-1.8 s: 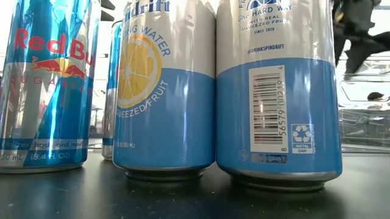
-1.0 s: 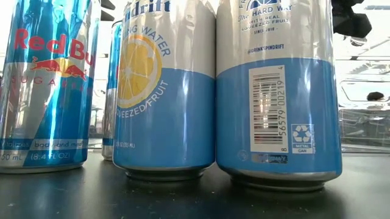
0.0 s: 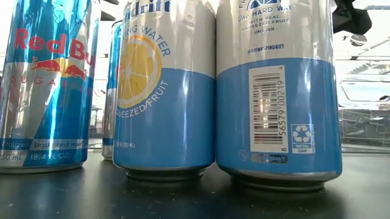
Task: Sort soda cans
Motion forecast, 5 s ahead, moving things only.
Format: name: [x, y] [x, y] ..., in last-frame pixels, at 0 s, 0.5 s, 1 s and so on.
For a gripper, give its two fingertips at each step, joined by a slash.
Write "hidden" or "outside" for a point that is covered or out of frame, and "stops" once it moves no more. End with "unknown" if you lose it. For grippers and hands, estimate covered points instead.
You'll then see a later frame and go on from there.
black robot gripper: [244, 88]/[177, 85] [232, 94]/[165, 91] [225, 100]/[158, 97] [223, 104]/[156, 101] [221, 107]/[154, 104] [219, 110]/[152, 107] [217, 112]/[152, 109] [215, 113]/[154, 109] stops

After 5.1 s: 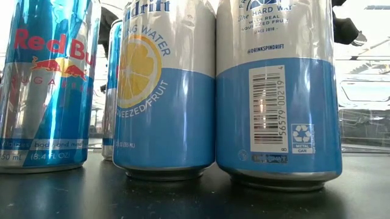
black robot gripper: [213, 113]/[155, 109] [213, 113]/[155, 109] [213, 109]/[155, 106] [213, 106]/[155, 103] [213, 105]/[155, 102] [213, 104]/[155, 101] stops

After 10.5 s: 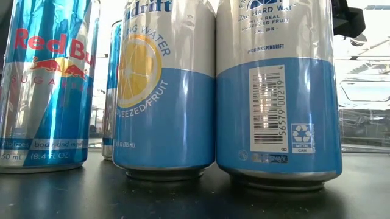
black robot gripper: [216, 94]/[161, 91] [216, 94]/[161, 91] [216, 94]/[161, 91] [216, 94]/[161, 91] [216, 94]/[162, 91] [215, 94]/[164, 91] [214, 94]/[166, 91] [213, 94]/[168, 91] [214, 92]/[168, 89] [216, 75]/[171, 72] [216, 49]/[171, 46]

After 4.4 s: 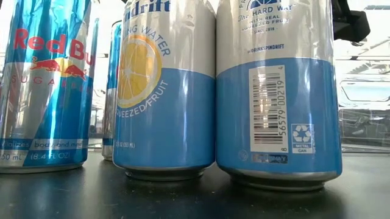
black robot gripper: [216, 82]/[171, 79] [216, 49]/[171, 46] outside outside outside outside outside outside outside outside outside

